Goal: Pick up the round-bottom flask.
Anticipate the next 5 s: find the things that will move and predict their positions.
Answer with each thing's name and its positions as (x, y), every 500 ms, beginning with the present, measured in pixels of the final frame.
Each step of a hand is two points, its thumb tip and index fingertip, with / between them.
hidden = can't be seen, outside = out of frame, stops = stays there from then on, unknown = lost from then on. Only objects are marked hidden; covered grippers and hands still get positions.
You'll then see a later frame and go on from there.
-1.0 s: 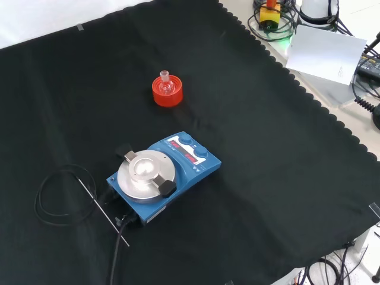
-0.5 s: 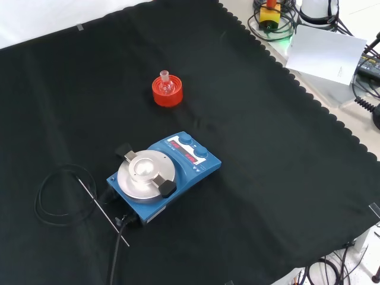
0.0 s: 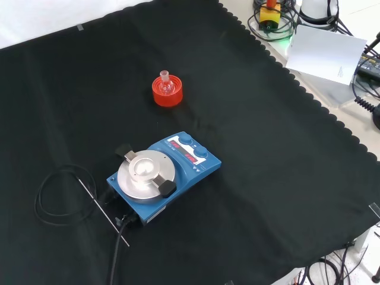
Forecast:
five-fingered robot hand: outside outside (168, 24)/(137, 18) (170, 50)/(141, 46) (176, 63)/(148, 60) (175, 68)/(149, 64) (174, 73)/(149, 69) (173, 78)/(150, 73) (172, 80)/(151, 76) (171, 80)/(155, 76) (170, 81)/(157, 76)

